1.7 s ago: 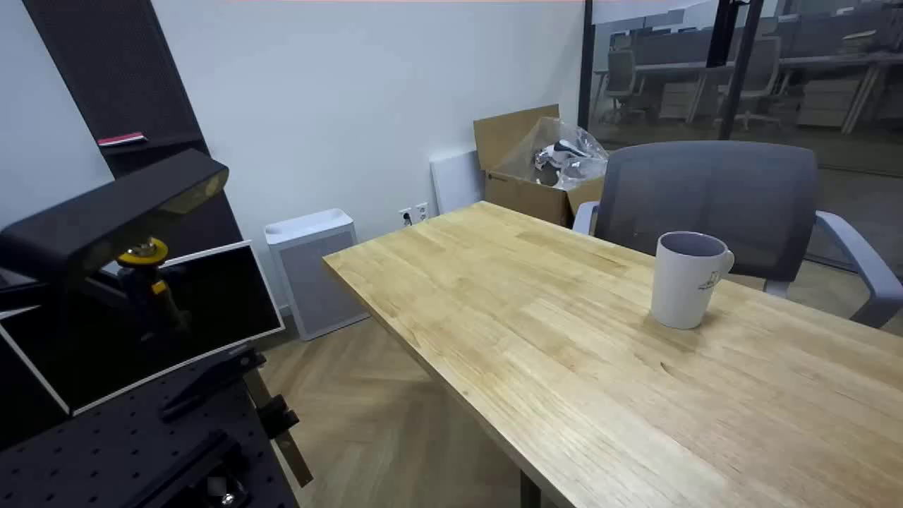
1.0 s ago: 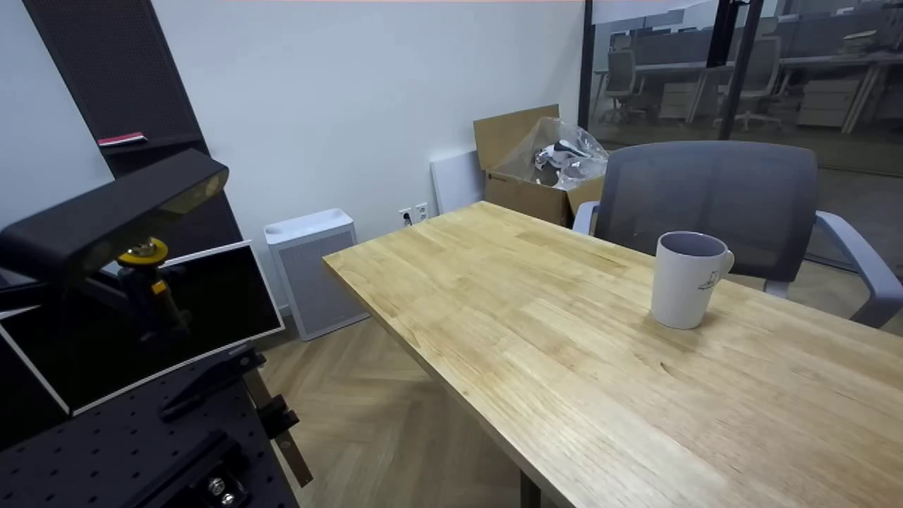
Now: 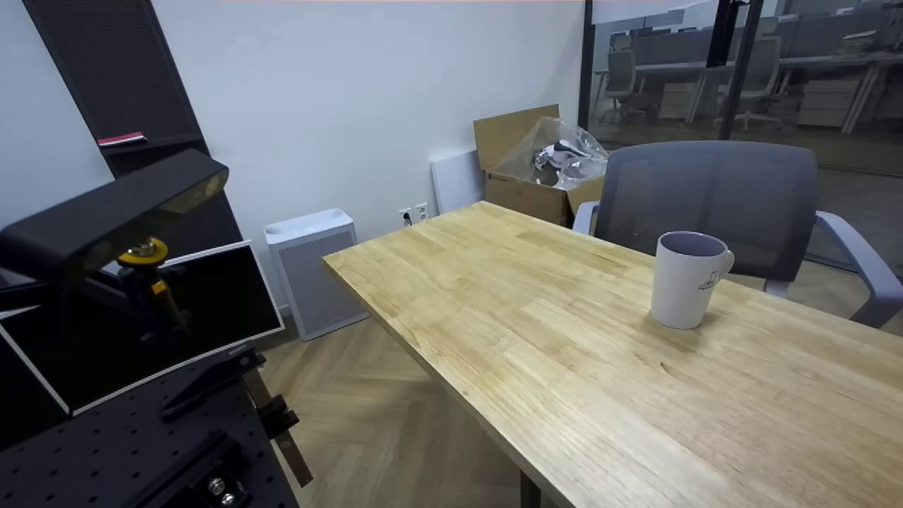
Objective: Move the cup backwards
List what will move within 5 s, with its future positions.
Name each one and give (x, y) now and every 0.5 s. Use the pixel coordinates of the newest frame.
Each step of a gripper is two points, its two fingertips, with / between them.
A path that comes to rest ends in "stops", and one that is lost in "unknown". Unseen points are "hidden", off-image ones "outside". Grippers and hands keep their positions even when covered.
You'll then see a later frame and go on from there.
black two-finger gripper: outside outside outside (657, 35)/(754, 29) (654, 84)/(747, 81) (653, 121)/(740, 122) (651, 161)/(734, 167) (639, 185)/(716, 194) (633, 191)/(707, 200) stops

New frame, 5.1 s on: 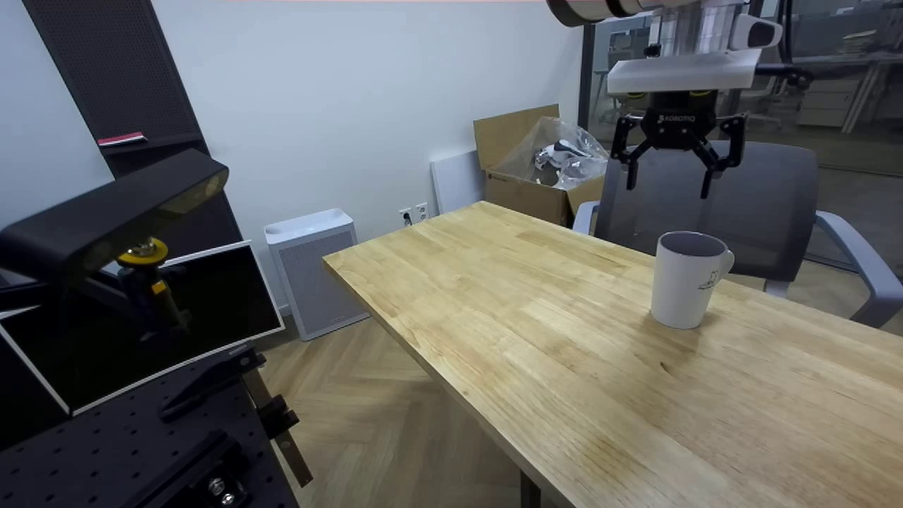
white mug with cartoon print: (689, 279) (689, 279) (689, 279) (689, 279) (688, 282) (686, 286) (688, 286) (699, 284) (709, 272) (699, 260) (673, 264)
black two-finger gripper: (631, 188)/(704, 198) (621, 220)/(691, 234) (620, 235)/(690, 249) (621, 250)/(686, 263) (632, 262)/(670, 270) (646, 268)/(656, 270) (649, 267)/(659, 268) (661, 262)/(671, 264) (671, 251)/(681, 253) (662, 240)/(671, 242) (638, 245)/(646, 247)

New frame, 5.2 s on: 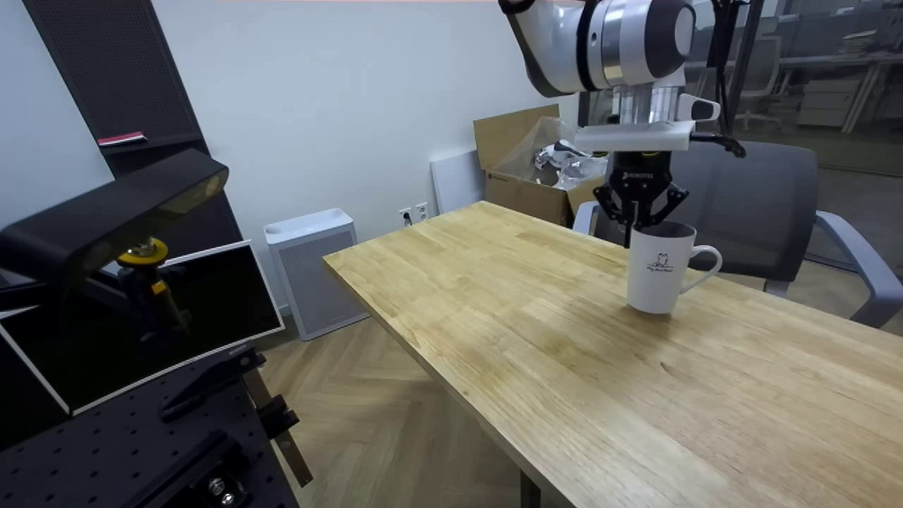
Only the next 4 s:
white mug with cartoon print: (662, 267) (646, 273) (631, 280) (616, 288) (604, 302) stops
black two-finger gripper: (626, 248)/(635, 250) (610, 254)/(619, 256) (594, 260)/(603, 261) (578, 266)/(588, 268) (568, 281)/(577, 282) (570, 280)/(580, 280) (570, 283)/(580, 281) (568, 282)/(583, 282) (565, 275)/(608, 280)

